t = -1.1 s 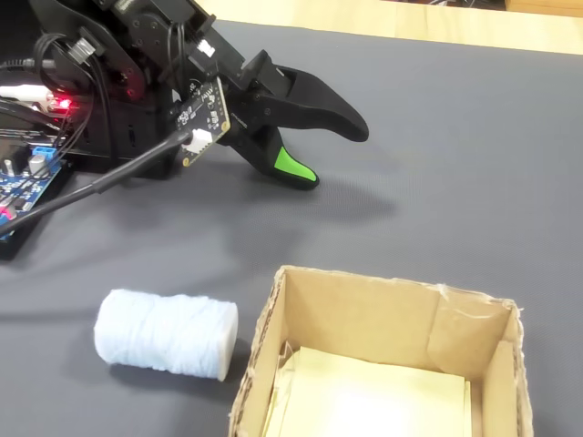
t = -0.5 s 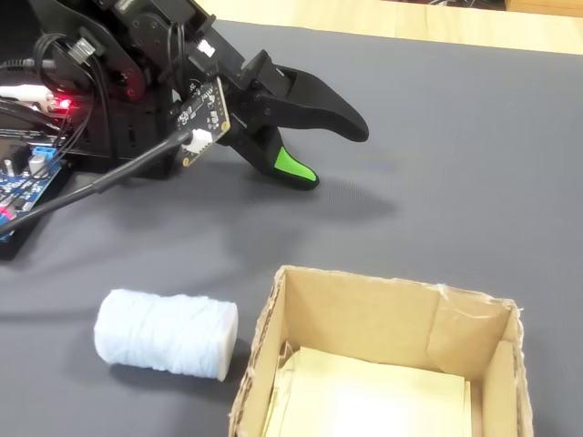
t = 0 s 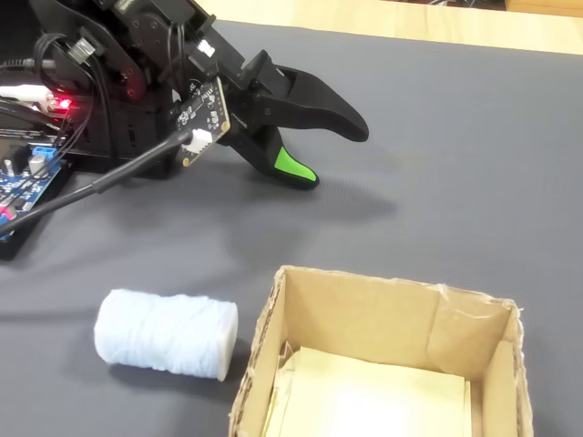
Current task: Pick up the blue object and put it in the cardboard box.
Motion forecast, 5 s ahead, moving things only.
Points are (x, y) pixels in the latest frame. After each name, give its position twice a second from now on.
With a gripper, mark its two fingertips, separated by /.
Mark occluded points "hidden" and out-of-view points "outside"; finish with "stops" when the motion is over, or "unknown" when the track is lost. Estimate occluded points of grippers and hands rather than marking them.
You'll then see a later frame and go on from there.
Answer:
light blue yarn spool: (166, 333) (166, 333) (166, 333) (166, 333) (166, 333) (166, 333) (166, 333) (166, 333) (162, 344) (157, 354) (142, 340)
black robot gripper: (364, 137)/(315, 184) (364, 138)/(315, 184) (364, 139)/(315, 184) (363, 139)/(320, 175) (363, 139)/(332, 154) (333, 162)/(318, 158) (261, 220)/(265, 200) (191, 279)/(213, 244) (192, 313)/(203, 280) (194, 348)/(193, 317) (181, 337)/(180, 317)

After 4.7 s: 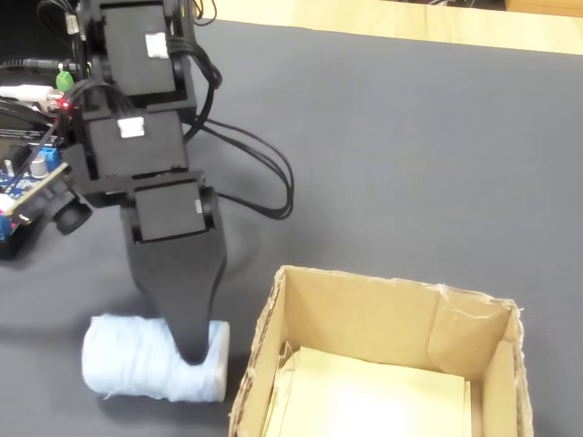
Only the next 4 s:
light blue yarn spool: (156, 359) (132, 328) (249, 237) (343, 273) (372, 407) (382, 400) (392, 392) stops
black robot gripper: (194, 361)/(189, 331) (172, 321)/(173, 308) (291, 208)/(278, 221) (390, 249)/(357, 266) (404, 254)/(369, 284) (394, 197)/(351, 234) (384, 139)/(333, 184) (369, 135)/(318, 182) (365, 137)/(315, 184)

